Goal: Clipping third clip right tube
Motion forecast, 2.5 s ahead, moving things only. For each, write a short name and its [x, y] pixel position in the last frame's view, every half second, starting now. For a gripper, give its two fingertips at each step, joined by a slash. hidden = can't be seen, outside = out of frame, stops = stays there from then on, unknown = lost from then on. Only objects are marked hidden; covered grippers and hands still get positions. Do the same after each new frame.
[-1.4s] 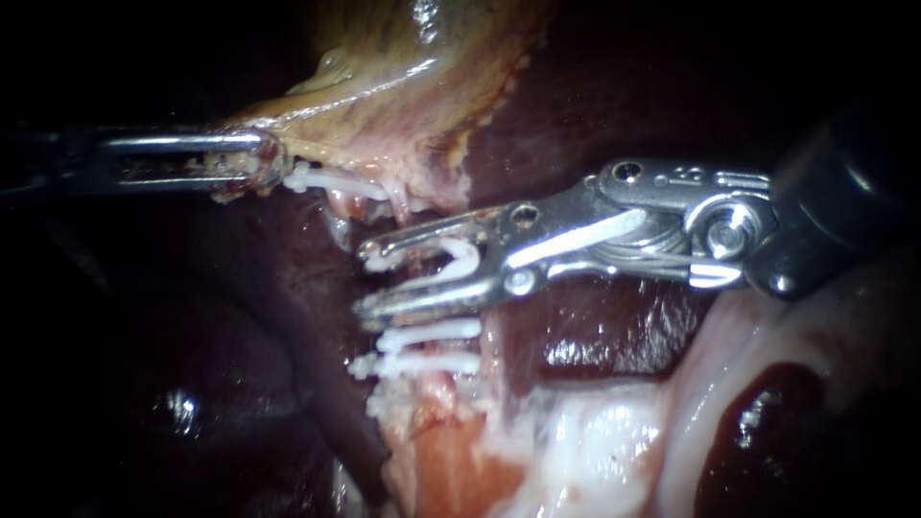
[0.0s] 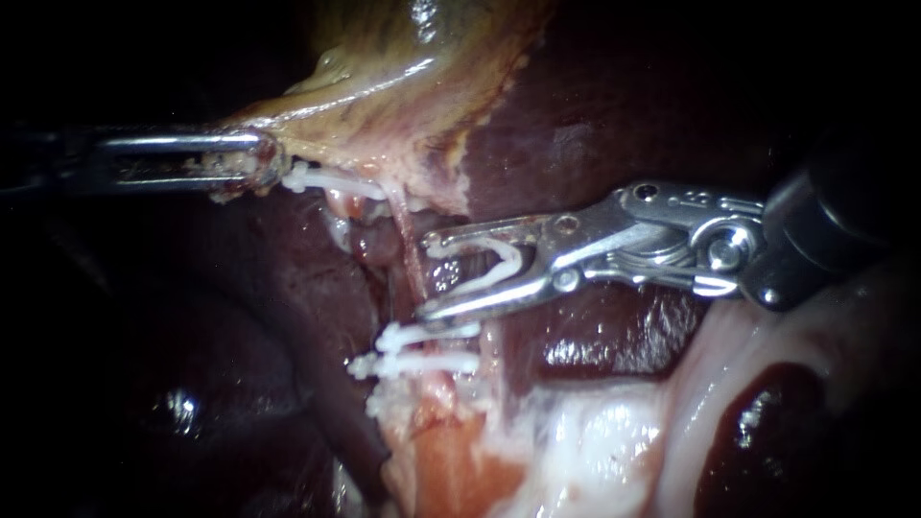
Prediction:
white plastic clip: [476, 269] [443, 263] [412, 279] [404, 269] stops
right gripper: [423, 240]/[417, 314] [393, 235]/[386, 307] [366, 245]/[353, 322] [345, 235]/[340, 314] [343, 233]/[334, 306] [341, 232]/[331, 302]

